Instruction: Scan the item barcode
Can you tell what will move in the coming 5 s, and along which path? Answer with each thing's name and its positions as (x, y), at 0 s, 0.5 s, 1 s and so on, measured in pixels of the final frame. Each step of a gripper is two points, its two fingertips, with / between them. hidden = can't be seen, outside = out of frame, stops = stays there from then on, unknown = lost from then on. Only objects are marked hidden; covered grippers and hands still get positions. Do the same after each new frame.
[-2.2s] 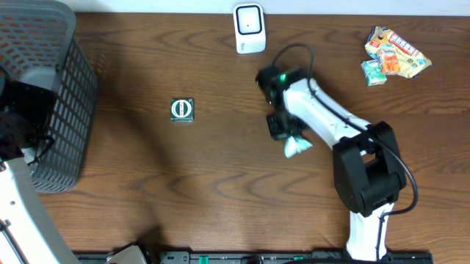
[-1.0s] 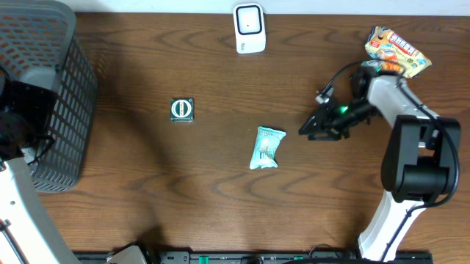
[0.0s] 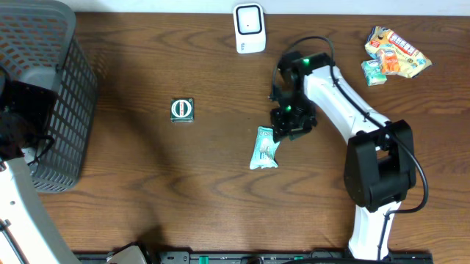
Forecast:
light teal wipes packet: (267, 147) (267, 147) (267, 147) (267, 147) (267, 147) (254, 141) (246, 136) (266, 146) (281, 150) (286, 150) (286, 150)
robot's right gripper: (276, 141)/(288, 138) (259, 143)/(283, 135) (247, 148)/(266, 140) (248, 153)/(267, 144) (250, 157)/(268, 148) (264, 157)/(268, 155) (240, 141)/(241, 141) (258, 160)/(259, 161) (294, 155)/(299, 160) (325, 144)/(337, 150) (295, 138)/(318, 142)

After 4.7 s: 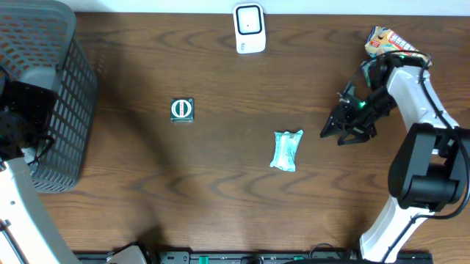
light teal wipes packet: (286, 150) (286, 150) (286, 150) (286, 150) (286, 150) (287, 149) (287, 147) (287, 142) stops
robot's right gripper: (323, 137)/(338, 144) (285, 135)/(308, 138) (270, 124)/(297, 130) (277, 124)/(297, 131) (279, 132)/(297, 136) (287, 154)/(304, 157) (295, 146)/(295, 146) (299, 134)/(301, 134) (273, 151)/(273, 151) (295, 154)/(295, 154) (309, 130)/(321, 131)

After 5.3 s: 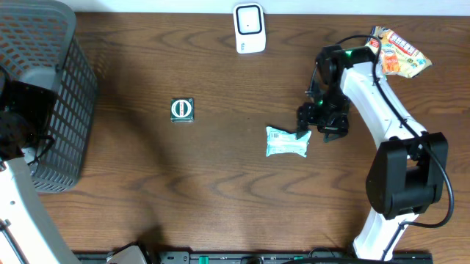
robot's right gripper: (297, 138)/(323, 141) (282, 136)/(315, 136) (278, 129)/(311, 129) (275, 122)/(308, 122) (271, 121)/(303, 122) (265, 125)/(296, 127) (256, 128)/(288, 128) (254, 123)/(285, 121) (271, 125)/(303, 126) (280, 154)/(302, 153) (294, 140)/(318, 142)

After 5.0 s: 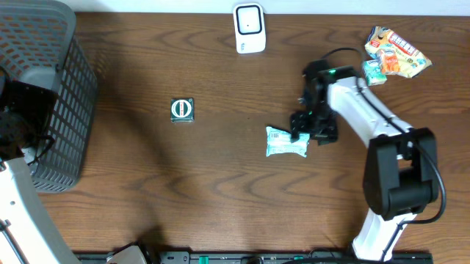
robot's right gripper: (294, 140)/(318, 142) (314, 117)/(338, 127) (296, 124)/(320, 130) (283, 134)/(314, 137) (284, 137)/(315, 139) (284, 132)/(315, 134) (299, 123)/(330, 127) (310, 120)/(343, 124) stops

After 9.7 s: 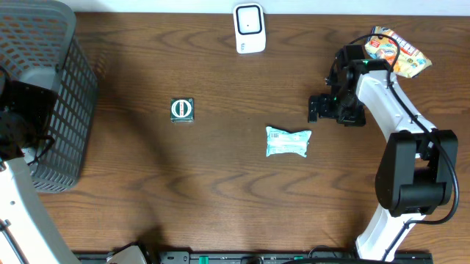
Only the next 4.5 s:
light teal wipes packet: (288, 142) (288, 142) (288, 142) (288, 142) (288, 142) (288, 142) (285, 139) (281, 129) (278, 122) (275, 115)
robot's right gripper: (310, 120)/(343, 124) (299, 111)/(328, 122) (289, 115)/(311, 127) (278, 123)/(311, 127) (290, 122)/(324, 129) (285, 138)/(314, 141) (296, 142)/(296, 142) (292, 122)/(292, 122) (289, 114)/(289, 114) (288, 112)/(288, 112)

